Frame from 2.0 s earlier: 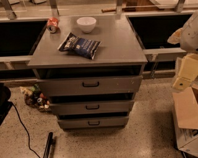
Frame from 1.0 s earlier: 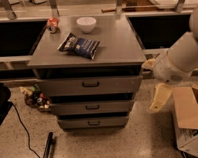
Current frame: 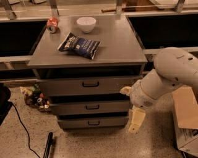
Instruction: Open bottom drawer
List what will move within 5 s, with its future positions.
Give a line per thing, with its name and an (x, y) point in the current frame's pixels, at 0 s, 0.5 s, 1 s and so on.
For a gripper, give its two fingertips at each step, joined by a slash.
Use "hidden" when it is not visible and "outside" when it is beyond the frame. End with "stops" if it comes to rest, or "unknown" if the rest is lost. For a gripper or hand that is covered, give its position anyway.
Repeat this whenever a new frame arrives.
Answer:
robot gripper with yellow fingers: (120, 91)/(131, 132) (113, 103)/(124, 142) (103, 119)/(112, 154) (104, 119)/(112, 153) (105, 119)/(113, 151) (106, 120)/(113, 150) (107, 122)/(113, 149) (108, 121)/(112, 146) (108, 120)/(111, 143) (108, 117)/(110, 140) (108, 115)/(110, 137)

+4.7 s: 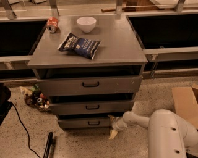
gray drawer with black handle: (93, 122) (93, 122) (93, 122) (93, 123) (93, 124) (93, 126) (93, 128) stops
robot gripper with yellow fingers: (108, 116)/(110, 139) (108, 114)/(109, 137) (107, 115)/(107, 133) (105, 116)/(105, 130) (104, 119)/(104, 130) (103, 122)/(104, 131) (103, 125)/(104, 133) (102, 124)/(104, 135) (101, 120)/(106, 142) (101, 123)/(106, 146) (101, 128)/(105, 147)

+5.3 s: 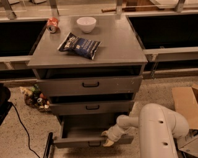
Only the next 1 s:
gray drawer with black handle: (94, 133) (94, 136) (94, 137)
robot gripper with yellow fingers: (101, 135)/(104, 145) (101, 141)/(104, 149) (101, 137)/(107, 155)

